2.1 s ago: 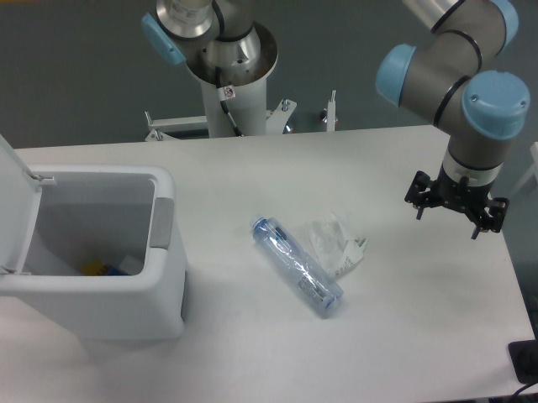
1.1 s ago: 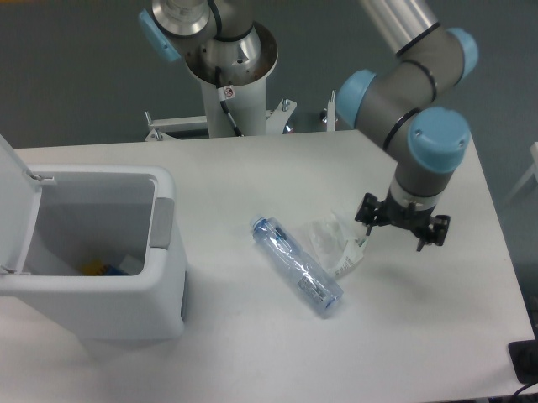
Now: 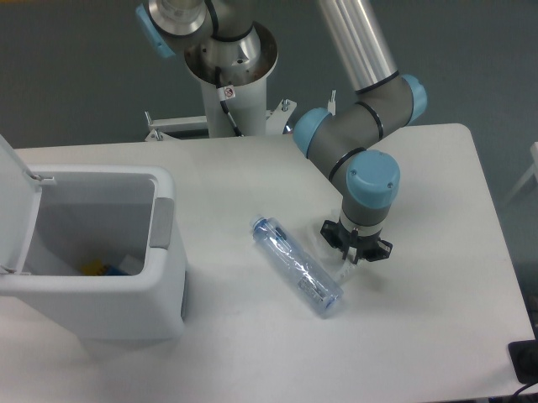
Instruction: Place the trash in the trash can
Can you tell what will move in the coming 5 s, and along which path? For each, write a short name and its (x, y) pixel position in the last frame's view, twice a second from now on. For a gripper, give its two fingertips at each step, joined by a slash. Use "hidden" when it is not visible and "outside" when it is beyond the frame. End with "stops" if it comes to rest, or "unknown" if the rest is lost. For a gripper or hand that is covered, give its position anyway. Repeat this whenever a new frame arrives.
crumpled white plastic wrapper: (337, 247) (361, 238) (357, 243) (309, 237) (193, 218) (127, 230) (120, 253) (114, 258) stops
gripper: (354, 258)/(345, 255) (377, 251)/(377, 251) (392, 258)/(392, 258) (347, 270)/(347, 270) (236, 228)/(236, 228) (102, 220)/(97, 218) (120, 227)/(56, 196) (281, 241)/(214, 225) (386, 258)/(333, 259) (368, 257)/(323, 262) (348, 276)/(307, 289)

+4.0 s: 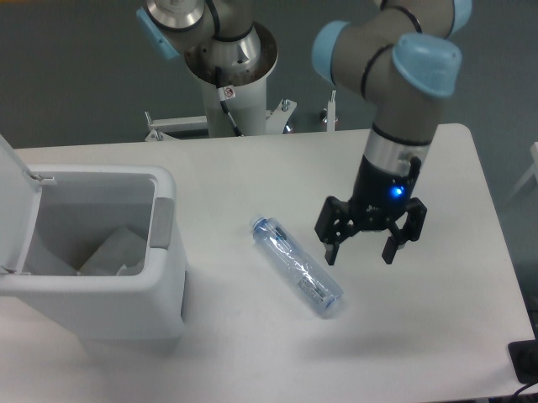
clear plastic bottle: (298, 266) (298, 266) (298, 266) (298, 265) (303, 258) (317, 266) (324, 272) (264, 255) (146, 231) (93, 226) (113, 228)
gripper: (386, 258)/(333, 259) (368, 257)/(323, 262) (348, 276)/(307, 289) (337, 281)/(299, 295) (326, 286)/(308, 293) (338, 299)/(319, 307) (362, 300)/(338, 307) (316, 275)/(279, 269) (125, 248)/(86, 229) (53, 246)/(19, 221) (88, 256)/(23, 210)

